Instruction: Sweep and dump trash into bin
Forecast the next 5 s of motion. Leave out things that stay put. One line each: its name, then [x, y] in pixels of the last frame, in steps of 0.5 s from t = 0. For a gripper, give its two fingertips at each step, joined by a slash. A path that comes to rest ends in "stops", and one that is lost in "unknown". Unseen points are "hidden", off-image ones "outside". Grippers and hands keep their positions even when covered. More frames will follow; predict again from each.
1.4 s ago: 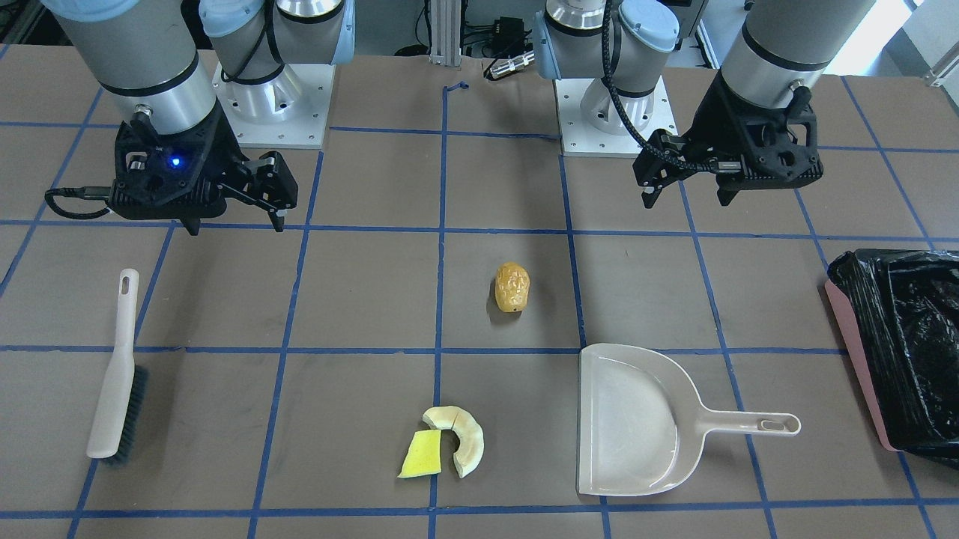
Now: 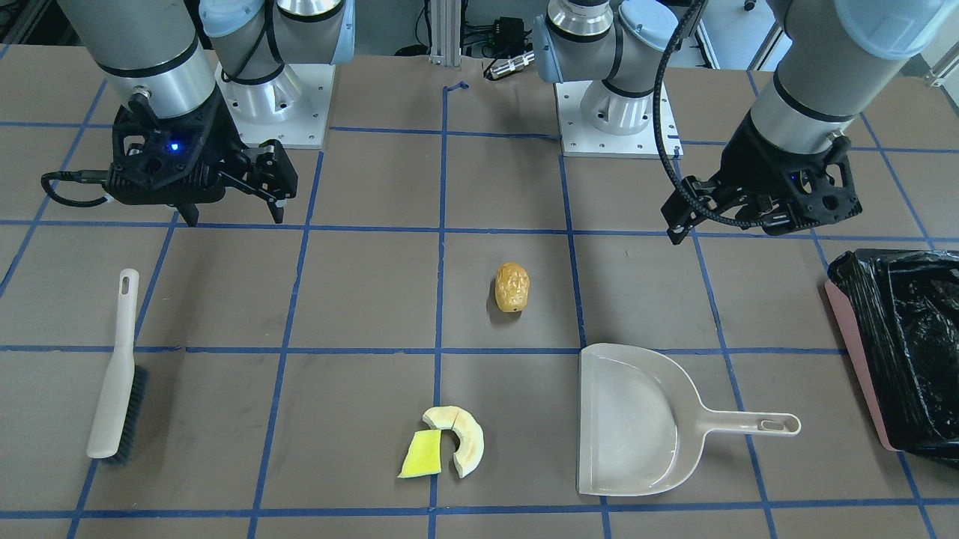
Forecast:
robot's left gripper: [736, 229]/[675, 244] [738, 257]/[687, 285] [757, 270]/[736, 322] [748, 313]/[752, 374] [762, 364]/[784, 427] [766, 395]/[785, 457] [759, 390]/[771, 450] [755, 383]/[764, 439] [748, 413]/[754, 445] stops
robot's right gripper: [279, 219]/[201, 222] [278, 223]/[200, 225] [276, 226]/[198, 229] [275, 232]/[197, 235] [239, 248]/[162, 252] [200, 264]/[127, 269] [177, 280]/[107, 283] [171, 282]/[104, 284] [153, 291]/[85, 294] [149, 291]/[82, 296] [157, 289]/[94, 293]

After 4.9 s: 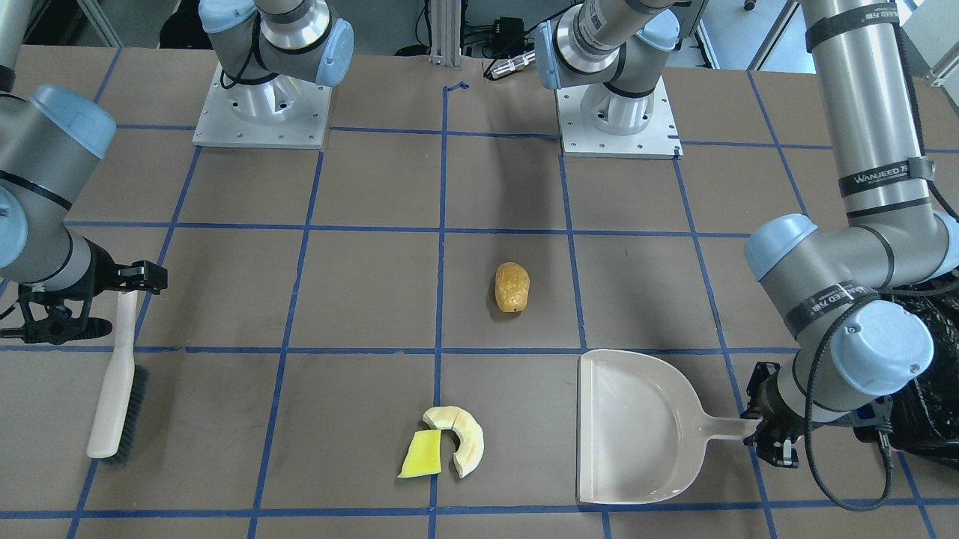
white hand brush: [117, 377] [117, 377] [117, 377] [117, 377] [118, 375] [120, 380] [180, 391] [244, 397] [310, 402] [375, 408] [415, 401]
beige dustpan: [653, 427] [642, 431] [630, 435] [618, 438] [602, 446] [584, 460] [569, 469] [559, 459] [548, 447] [538, 435] [528, 433]
yellow sponge wedge: [423, 455] [423, 455] [423, 455] [423, 455] [423, 455] [423, 455] [423, 455] [423, 455] [423, 455] [423, 455] [447, 448]
pale curved melon slice: [460, 436] [460, 436] [460, 436] [460, 436] [460, 436] [460, 436] [460, 436] [457, 432] [454, 428] [450, 424] [472, 419]
robot's left gripper: [747, 420]/[750, 442] [747, 414]/[750, 436] [738, 411]/[742, 435] [719, 419]/[724, 443] [698, 423]/[703, 447] [681, 435]/[687, 460] [667, 443]/[673, 468] [655, 437]/[661, 461] [636, 415]/[640, 438] [630, 412]/[633, 434] [621, 411]/[624, 433]
robot's right gripper: [156, 289]/[92, 293] [157, 293]/[96, 295] [164, 293]/[111, 294] [150, 304]/[115, 305] [144, 304]/[127, 304] [150, 309]/[132, 309] [208, 319]/[190, 319] [271, 312]/[254, 311] [339, 312]/[323, 310] [401, 325]/[386, 323] [435, 326]/[420, 324]

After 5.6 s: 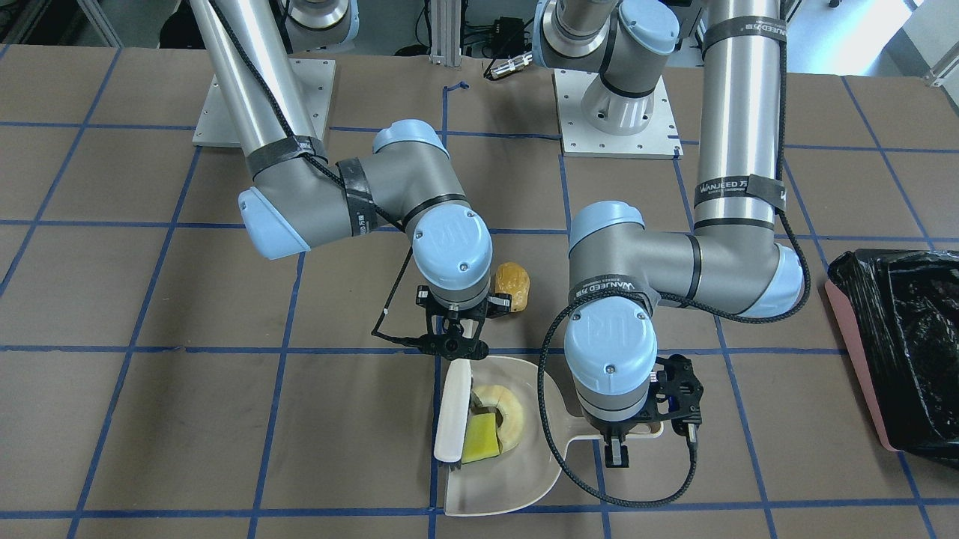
white hand brush: [454, 391] [450, 378] [438, 361] [413, 334] [393, 307] [409, 281] [422, 262] [429, 252] [439, 248] [453, 250] [470, 253]
beige dustpan: [517, 434] [503, 432] [501, 429] [525, 425] [551, 416] [588, 366] [613, 333] [623, 320] [623, 312] [601, 308] [583, 308]
yellow sponge wedge: [479, 439] [481, 433] [491, 429] [515, 426] [541, 418] [578, 369] [603, 336] [616, 323] [618, 315] [595, 311] [579, 314]
pale curved melon slice: [502, 413] [505, 409] [514, 404] [537, 399] [562, 388] [599, 342] [623, 311] [631, 299] [632, 291] [608, 288] [590, 288]
robot's left gripper: [611, 417]/[613, 440] [593, 425]/[593, 447] [590, 427]/[590, 450] [602, 432]/[604, 456] [661, 406]/[664, 430] [693, 358]/[694, 380] [720, 312]/[722, 332] [717, 295]/[721, 314] [713, 284]/[719, 301] [686, 281]/[691, 298] [664, 281]/[669, 298]
robot's right gripper: [474, 313]/[459, 311] [491, 303]/[476, 301] [459, 273]/[442, 271] [437, 258]/[420, 255] [417, 228]/[400, 225] [439, 199]/[423, 196] [447, 188]/[432, 184] [449, 180]/[435, 176] [462, 181]/[449, 177] [473, 185]/[460, 181] [494, 195]/[481, 191]

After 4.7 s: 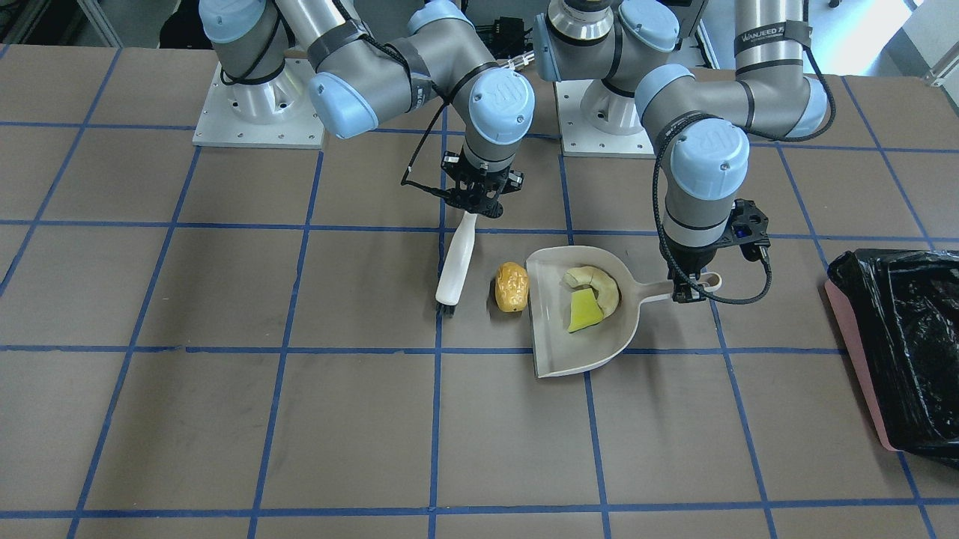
white hand brush: [458, 252] [478, 254] [498, 257] [507, 258] [473, 258] [403, 277] [331, 305] [257, 346] [183, 386] [130, 411] [116, 407]
beige dustpan: [592, 307] [576, 308] [559, 309] [543, 311] [531, 317] [551, 326] [596, 330] [674, 329] [751, 327] [823, 325] [879, 317]
brown potato: [512, 287] [517, 298] [521, 309] [520, 318] [505, 323] [521, 332] [566, 336] [646, 335] [726, 333] [800, 330] [845, 326]
yellow sponge wedge: [584, 310] [575, 316] [566, 323] [555, 329] [540, 336] [560, 346] [607, 352] [686, 353] [766, 353] [838, 352] [883, 349]
pale curved melon slice: [598, 286] [584, 290] [570, 295] [555, 299] [543, 306] [561, 312] [604, 315] [679, 314] [754, 312] [823, 310] [866, 307]
robot's left gripper: [673, 282]/[678, 299] [658, 282]/[662, 299] [643, 285]/[647, 302] [626, 294]/[629, 312] [614, 303]/[616, 320] [624, 314]/[627, 333] [675, 319]/[680, 339] [747, 328]/[755, 349] [849, 324]/[859, 345] [915, 309]/[925, 330] outside
robot's right gripper: [483, 190]/[470, 186] [500, 195]/[487, 191] [536, 199]/[522, 195] [533, 198]/[520, 194] [499, 192]/[485, 188] [444, 193]/[429, 189] [350, 219]/[333, 217] [255, 259]/[237, 258] [187, 312]/[169, 313] [162, 338]/[143, 337] [154, 331]/[136, 329]

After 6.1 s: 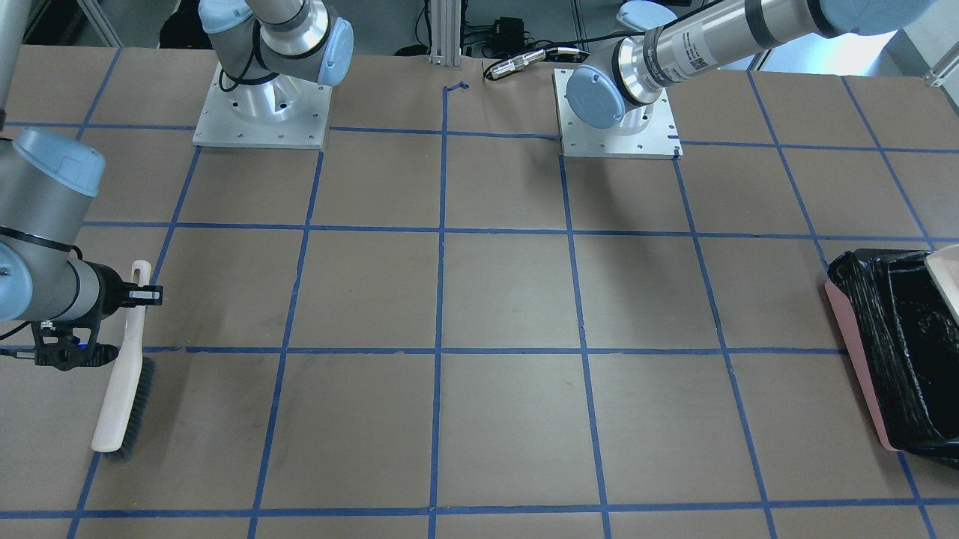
beige dustpan: [953, 280] hidden hidden hidden hidden hidden [944, 370] [915, 401] [845, 433] [769, 460] [730, 452]
yellow sponge wedge: hidden hidden [949, 334] [948, 353] [946, 392] hidden hidden hidden hidden [940, 402] [942, 405]
pale curved melon slice: hidden hidden [954, 293] [943, 301] [920, 315] hidden hidden [910, 322] [910, 322] [910, 322] hidden
robot's left gripper: outside outside outside outside outside outside outside outside outside [876, 458]/[885, 483] [825, 454]/[834, 478]
robot's right gripper: [151, 297]/[134, 297] [147, 304]/[130, 304] [156, 310]/[120, 308] [151, 313]/[109, 310] [130, 320]/[59, 315] [164, 294]/[89, 286] [200, 251]/[122, 247] [248, 242]/[171, 238] [271, 243]/[195, 241] stops

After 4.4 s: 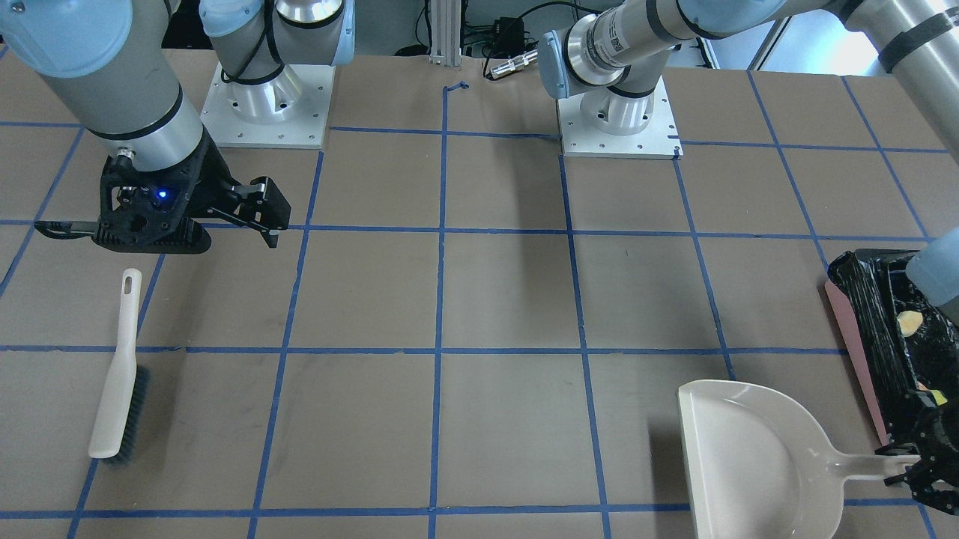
beige dustpan: [773, 461] [734, 453] [695, 445] [662, 436] [648, 425] [648, 421] stops
robot's left gripper: [884, 456]/[893, 482] [831, 456]/[840, 481] [784, 432]/[792, 455] [753, 415]/[759, 437] [736, 407]/[742, 428] [740, 405]/[745, 426] [737, 402]/[742, 423] [743, 398]/[750, 429] [769, 392]/[787, 447] [825, 410]/[857, 477] [847, 403]/[869, 472]

